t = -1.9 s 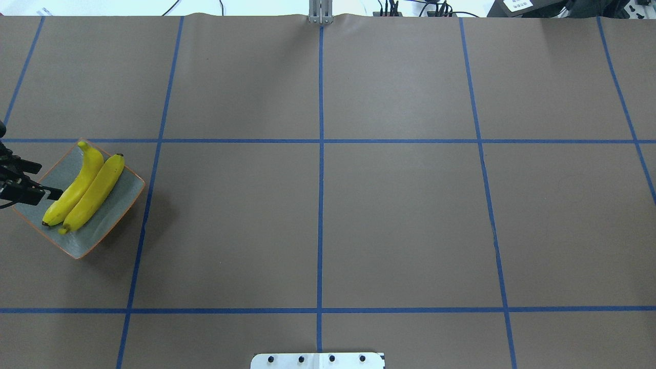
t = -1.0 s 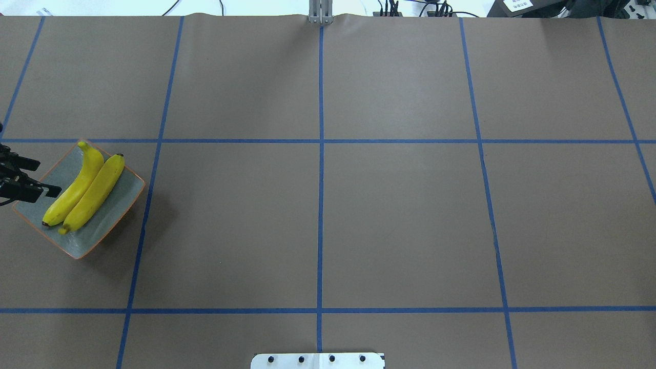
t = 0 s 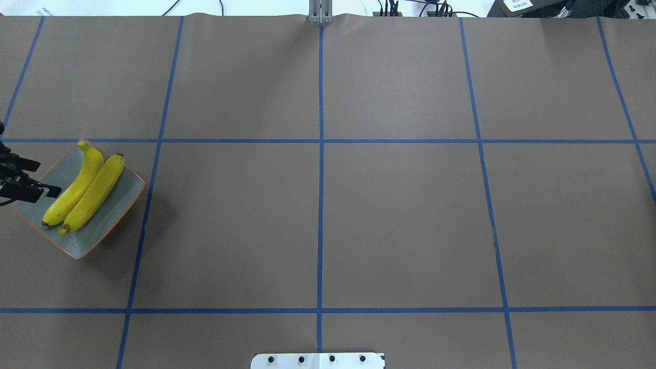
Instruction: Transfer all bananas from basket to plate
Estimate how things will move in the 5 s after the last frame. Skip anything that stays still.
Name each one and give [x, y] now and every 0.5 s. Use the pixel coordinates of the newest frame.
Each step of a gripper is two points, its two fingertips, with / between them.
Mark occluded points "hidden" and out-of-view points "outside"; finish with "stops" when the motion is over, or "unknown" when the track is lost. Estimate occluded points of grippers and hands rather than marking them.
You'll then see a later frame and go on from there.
yellow banana: hidden hidden [633, 73] [521, 77] [414, 88] [346, 107] [303, 126] [291, 127] [286, 128] [284, 124] [228, 149]
robot's left gripper: [40, 168]/[60, 192] [52, 159]/[74, 180] [86, 138]/[110, 150] [148, 128]/[173, 134] [225, 114]/[254, 111] [255, 105]/[287, 97] [263, 114]/[295, 107] [272, 129]/[304, 123] [286, 131]/[301, 129] [280, 135]/[294, 133] [228, 159]/[241, 158]
robot's right gripper: outside outside [632, 67]/[647, 68] [496, 52]/[511, 58] [403, 57]/[418, 67] [342, 70]/[354, 85] [300, 85]/[313, 102] [290, 85]/[303, 102] [289, 83]/[303, 101] [297, 49]/[328, 84] [375, 43]/[409, 72]

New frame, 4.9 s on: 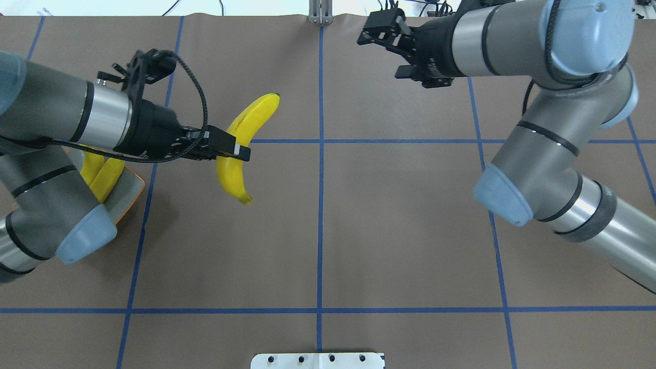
yellow banana: [238, 146] [176, 168] [120, 184] [92, 194] [97, 195] [102, 200] stops
robot's left gripper: [238, 155]/[251, 153] [174, 178]/[187, 178] [99, 198]/[111, 202] [80, 203]/[92, 209] [75, 201]/[89, 209] [66, 188]/[93, 204] [61, 173]/[87, 187] [60, 167]/[87, 180] [62, 165]/[88, 179] stops
robot's right gripper: [359, 41]/[393, 72] [441, 49]/[475, 68] [494, 49]/[528, 61] [509, 49]/[544, 58] [509, 49]/[543, 58] [508, 49]/[543, 58] [526, 54]/[560, 62] [629, 90]/outside outside outside outside

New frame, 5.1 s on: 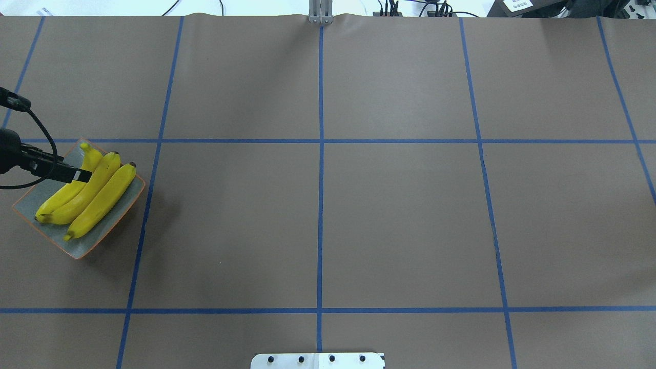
bright yellow banana: hidden hidden hidden hidden hidden hidden hidden hidden [594, 16] [504, 10] [419, 22]
robot's left gripper: [64, 163]/[90, 177] [64, 163]/[90, 177] [64, 163]/[90, 177] [64, 163]/[90, 177] [64, 163]/[90, 177] [64, 163]/[89, 178] [64, 164]/[90, 178] [70, 161]/[96, 174] [93, 144]/[119, 155] [131, 118]/[159, 122] [165, 101]/[195, 93]
robot's right gripper: outside outside outside outside outside outside outside outside [618, 72]/[632, 62] [502, 62]/[514, 51] [415, 79]/[428, 66]

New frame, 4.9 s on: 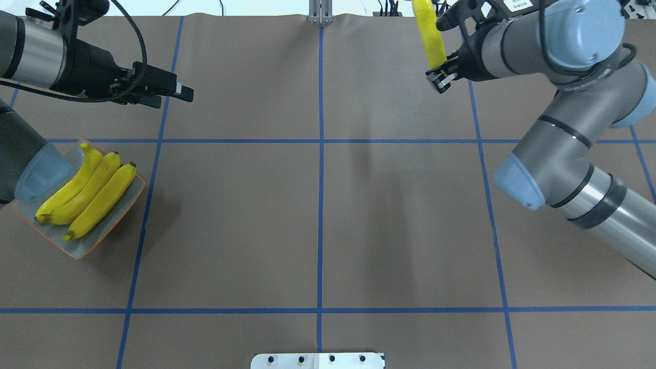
bright yellow banana: [426, 19] [380, 34] [356, 53] [334, 72] [312, 89] [289, 95] [276, 97] [272, 98] [271, 98] [271, 99] [269, 108]
robot's left gripper: [161, 103]/[191, 97] [172, 97]/[201, 87] [173, 98]/[202, 82] [189, 87]/[218, 58] [205, 78]/[233, 44] [227, 83]/[255, 48] [237, 90]/[265, 54] [248, 98]/[277, 65] [260, 92]/[276, 74] [261, 91]/[273, 78] [254, 95]/[266, 83]
robot's right gripper: [429, 76]/[442, 64] [383, 89]/[396, 76] [377, 98]/[390, 85] [364, 110]/[376, 95] [334, 134]/[342, 117] [313, 143]/[322, 126] [306, 144]/[315, 126] [303, 143]/[311, 125] [303, 141]/[312, 123] [299, 143]/[313, 115] [303, 131]/[329, 85]

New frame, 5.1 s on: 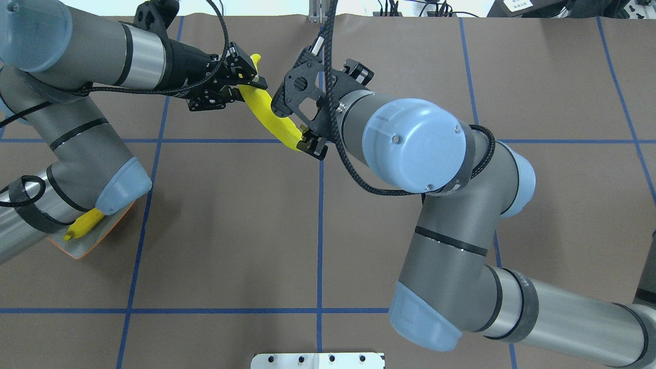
curved yellow banana: hidden [72, 184] [72, 184] [72, 184] [72, 184] [64, 183] [58, 182] stops
bright yellow banana: [269, 110] [224, 127] [145, 164] [102, 177] [87, 177] [79, 181] [74, 184] [74, 187] stops
robot's left gripper: [251, 96]/[263, 85] [212, 114]/[224, 106] [135, 147]/[147, 140] [87, 165]/[97, 153] [71, 170]/[78, 157] [60, 176]/[66, 165] [57, 180]/[69, 158] [29, 161]/[44, 135] outside outside outside
robot's right gripper: [308, 126]/[334, 80] [382, 76]/[412, 39] [450, 55]/[482, 27] [520, 31]/[555, 11] [579, 14]/outside [590, 13]/outside [590, 14]/outside [607, 22]/[643, 5] outside outside outside

